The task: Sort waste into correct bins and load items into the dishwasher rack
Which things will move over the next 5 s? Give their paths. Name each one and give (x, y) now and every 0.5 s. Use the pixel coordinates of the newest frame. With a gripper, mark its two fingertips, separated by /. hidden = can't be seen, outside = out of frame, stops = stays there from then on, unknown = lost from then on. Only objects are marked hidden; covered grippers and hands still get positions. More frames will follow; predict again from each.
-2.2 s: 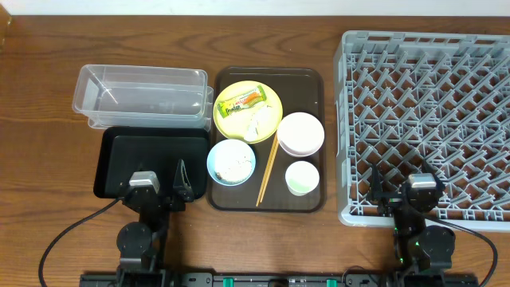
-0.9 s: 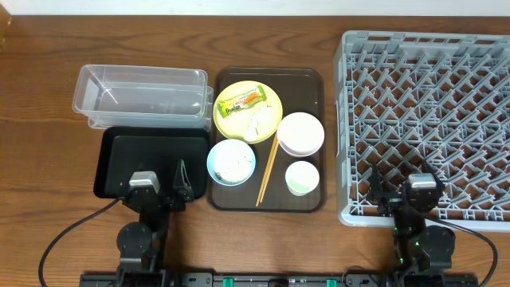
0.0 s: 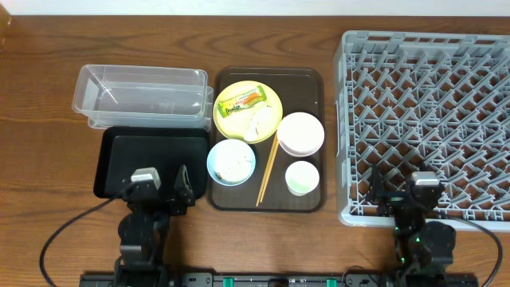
crumpled white napkin: (257, 123) (257, 123) (257, 123) (257, 123) (258, 122) (258, 121) (257, 112) (228, 107) (191, 105) hidden hidden
robot's left gripper: (146, 169)/(183, 167) (143, 152)/(181, 146) (148, 137)/(186, 130) (188, 92)/(224, 93) (240, 101)/(270, 112) (248, 119)/(266, 126) (256, 118)/(258, 119) (192, 72)/(197, 72) (170, 79)/(190, 78) (232, 78)/(259, 95) (243, 84)/(265, 102)
robot's right gripper: (375, 165)/(418, 164) (381, 143)/(426, 144) (376, 134)/(419, 135) stops

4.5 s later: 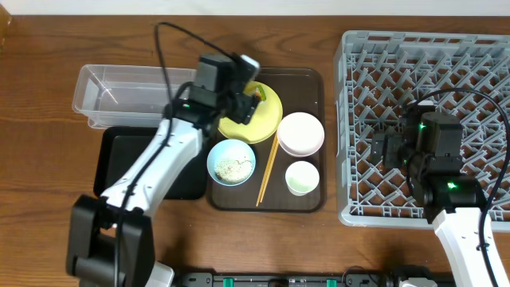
green and orange snack wrapper: (241, 101) hidden hidden hidden hidden (163, 102) stops
robot's left gripper: (232, 78)/(259, 95) (243, 84)/(265, 102) (244, 97)/(259, 108) (249, 102)/(250, 102) (218, 68)/(219, 68) (162, 73)/(163, 73) (156, 80)/(175, 69) (219, 121)/(250, 122) (247, 150)/(268, 153) (255, 157)/(261, 158) (255, 159)/(256, 159)

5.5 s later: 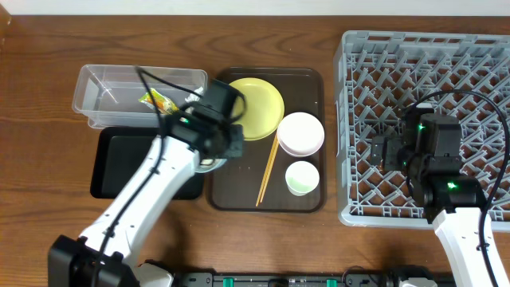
light blue bowl: (205, 149) (183, 152) (179, 151) (180, 148) (180, 146) (173, 149) (170, 145) (170, 141) (170, 139) (194, 141) (220, 147)
leftover rice: (206, 155) (178, 161) (172, 165) (173, 168) stops
robot's left gripper: (232, 142)/(233, 142) (197, 138)/(198, 138) (179, 137)/(179, 137) (176, 130)/(176, 130) (174, 129)/(174, 129) (166, 127)/(166, 127) (166, 127)/(166, 127) (165, 125)/(165, 124) (164, 122)/(164, 122) (188, 124)/(188, 123) (245, 149)/(246, 149)

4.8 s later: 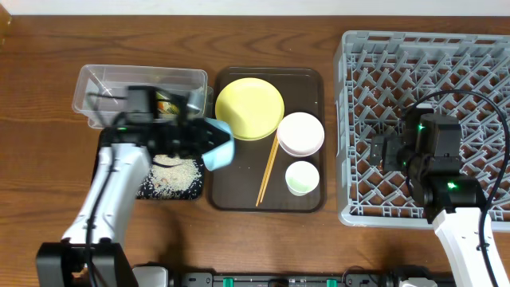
light blue bowl: (218, 144) (225, 150) (230, 155) stops
white cup: (302, 178) (302, 178) (302, 178) (302, 178) (302, 178) (301, 168) (300, 144) (299, 119) (301, 108) stops
robot's left gripper: (231, 137)/(232, 137) (252, 149)/(253, 149) (251, 153)/(258, 156) (252, 135)/(266, 142) (278, 149)/(292, 157) (294, 171)/(296, 172) (278, 130)/(279, 130) (275, 95)/(275, 94) (292, 114)/(292, 114) stops
robot's right gripper: (374, 138)/(417, 139) (374, 135)/(416, 137) (374, 135)/(416, 137) (374, 135)/(416, 137) (374, 135)/(416, 137) (374, 135)/(416, 137) (368, 123)/(410, 123) (322, 139)/(345, 119) (308, 139)/(316, 111) (306, 128)/(314, 97) (299, 130)/(306, 100)

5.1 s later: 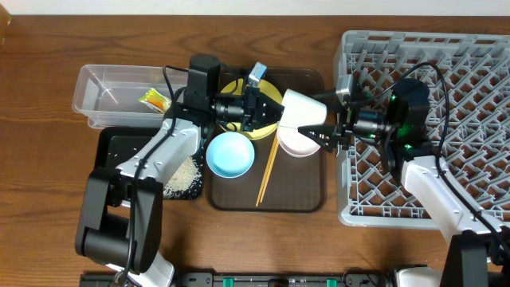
white cup: (303, 110) (303, 110) (328, 108) (354, 106) (379, 104) (396, 125) (413, 145) (414, 150) (411, 152) hidden hidden
robot's left gripper: (292, 116)/(292, 116) (292, 116)/(292, 115) (287, 115)/(291, 111) (260, 120)/(271, 117) (226, 116)/(244, 116) (217, 114)/(236, 114) (217, 114)/(236, 114) (217, 114)/(236, 114) (202, 129)/(225, 128) (179, 139)/(203, 133) (177, 139)/(201, 132)
robot's right gripper: (299, 129)/(306, 99) (300, 125)/(305, 102) (303, 124)/(309, 105) (322, 109)/(335, 99) (375, 113)/(398, 113) (414, 133)/(439, 139) (409, 145)/(433, 151) (398, 142)/(437, 153) (388, 99)/(423, 105) (312, 102)/(336, 88) (305, 128)/(318, 118)

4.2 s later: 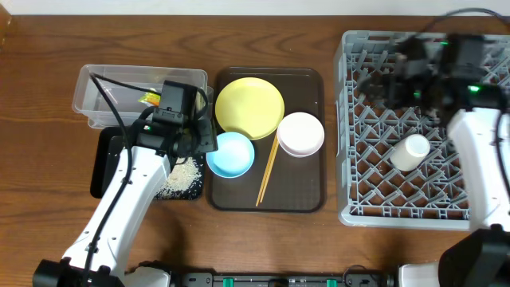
pale pink bowl: (300, 134) (302, 131) (303, 127) (316, 107) (362, 39) (373, 41) (382, 42) (382, 48) (373, 63) (366, 73) (363, 77)
pair of wooden chopsticks: (268, 168) (265, 164) (262, 160) stops
robot's left gripper: (189, 136)/(213, 133) (177, 139)/(202, 132) (176, 139)/(201, 132) (176, 139)/(201, 132) (175, 139)/(202, 132) (175, 139)/(202, 131) (175, 139)/(202, 131) (175, 139)/(202, 131) (175, 139)/(202, 132) (175, 140)/(202, 132) (150, 141)/(177, 130)
robot's right gripper: (355, 86)/(385, 79) (301, 115)/(319, 102) (312, 124)/(314, 122) (329, 95)/(329, 95) (409, 19)/(409, 19) (412, 29)/(412, 29) (409, 35)/(409, 35) (410, 46)/(410, 46) (390, 64)/(395, 62) (360, 78)/(388, 69) (276, 105)/(298, 94)

